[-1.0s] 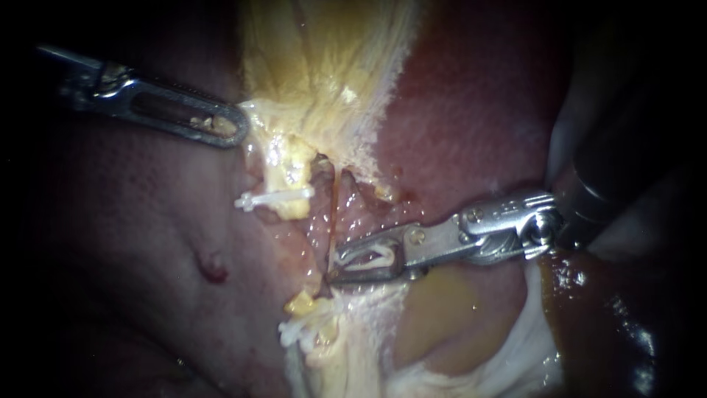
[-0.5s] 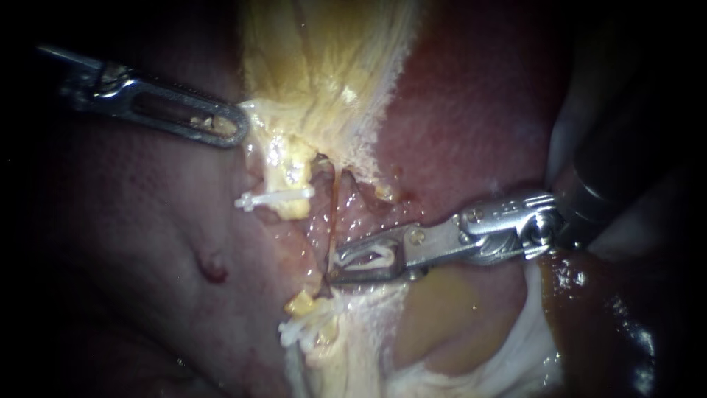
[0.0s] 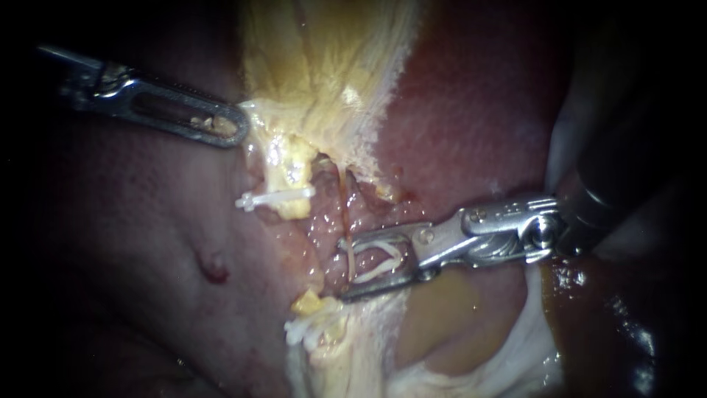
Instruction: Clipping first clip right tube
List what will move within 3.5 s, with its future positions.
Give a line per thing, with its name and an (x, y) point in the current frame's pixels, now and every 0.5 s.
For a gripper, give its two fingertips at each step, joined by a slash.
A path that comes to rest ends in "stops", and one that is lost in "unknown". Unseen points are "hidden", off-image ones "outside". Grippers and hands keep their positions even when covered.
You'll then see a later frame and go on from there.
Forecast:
white surgical clip: (372, 265) (371, 268) (362, 277) (352, 285) (345, 298) (353, 305) (355, 311) (352, 311)
right gripper: (339, 243)/(340, 298) (336, 244)/(338, 304) (323, 255)/(333, 312) (312, 264)/(325, 321) (306, 280)/(320, 333) (310, 287)/(324, 343) (313, 294)/(329, 352) (312, 307)/(319, 340)

